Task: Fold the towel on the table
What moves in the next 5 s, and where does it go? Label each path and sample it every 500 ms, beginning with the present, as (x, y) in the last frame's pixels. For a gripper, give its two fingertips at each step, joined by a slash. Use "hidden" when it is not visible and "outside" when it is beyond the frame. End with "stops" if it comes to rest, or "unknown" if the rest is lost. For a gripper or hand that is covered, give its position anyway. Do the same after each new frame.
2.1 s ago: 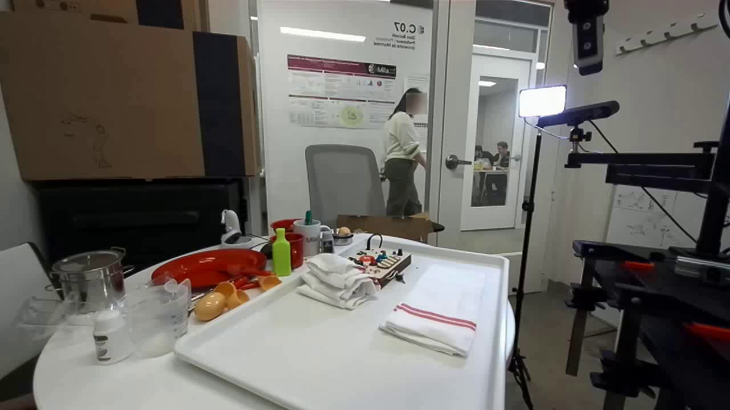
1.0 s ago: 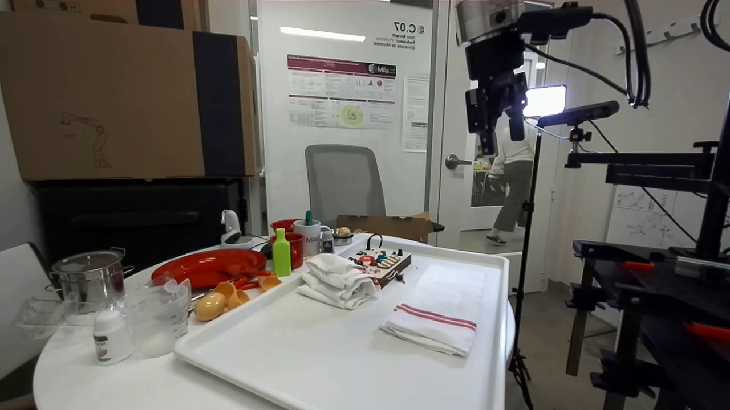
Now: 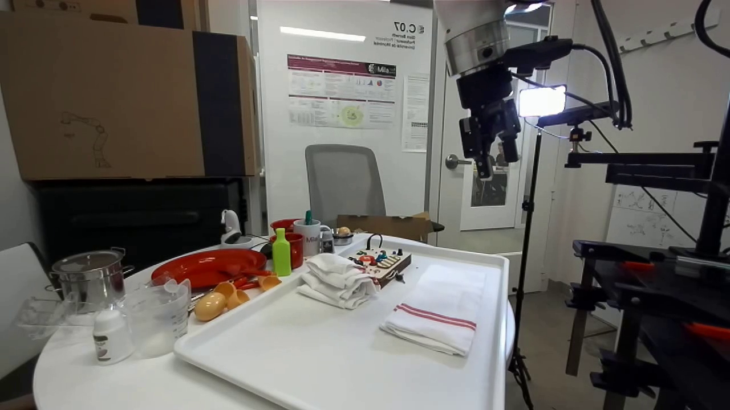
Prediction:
gripper: (511, 162)/(488, 180) (483, 194)/(464, 209) (465, 215)/(447, 231) (466, 223)/(446, 239) (456, 226)/(438, 241) (468, 237)/(459, 248) (477, 255)/(470, 263) (468, 260)/(458, 269) (466, 265)/(455, 275) (466, 267)/(455, 277) (463, 271)/(459, 274)

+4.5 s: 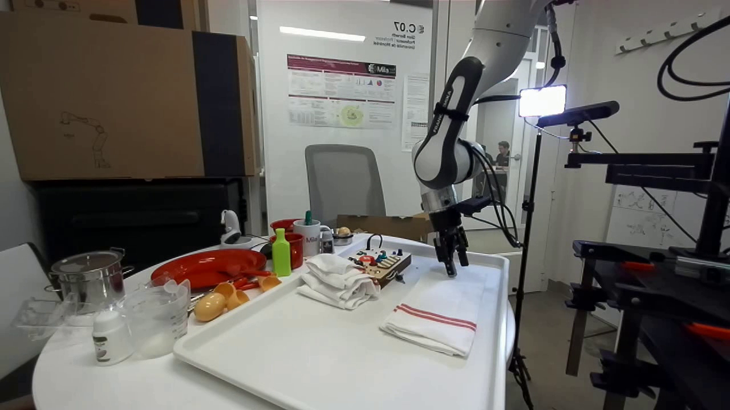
gripper: (466, 266)/(455, 277) (464, 270)/(459, 274) (462, 272)/(461, 272) (455, 261)/(454, 262) (457, 252)/(456, 253) (463, 259)/(463, 260) (462, 260)/(461, 262) (459, 262)/(459, 263) (446, 269)/(446, 270) (435, 273)/(434, 275) (425, 283)/(424, 285)

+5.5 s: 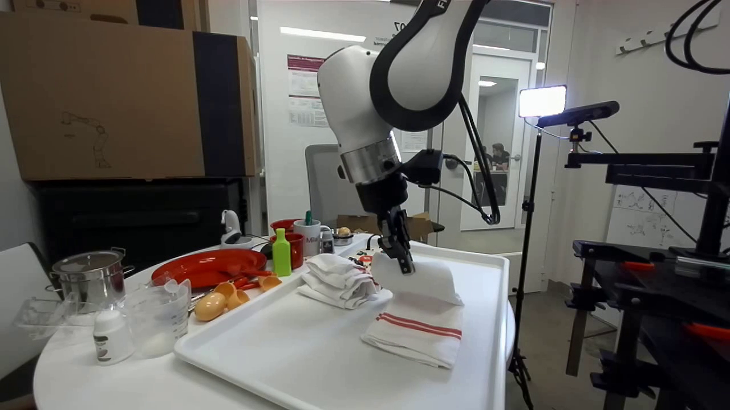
white towel with red stripes: (415, 312) (408, 306) (406, 301) (410, 305) (414, 311) (414, 318) (411, 327) (411, 334) (410, 337) stops
gripper: (410, 271)/(409, 273) (401, 253)/(401, 255) (400, 238)/(400, 240) (416, 249)/(417, 251) (423, 258)/(424, 261) (410, 266)/(411, 268) (410, 290)/(410, 293) (413, 309)/(414, 312) (409, 318)/(410, 321) (400, 313)/(403, 329) (393, 298)/(401, 334)

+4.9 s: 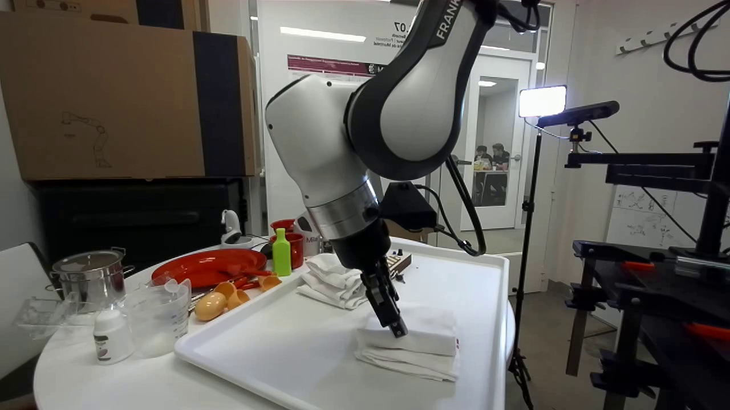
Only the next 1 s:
gripper: (394, 303)/(402, 334) (390, 283)/(397, 317) (387, 227)/(385, 250)

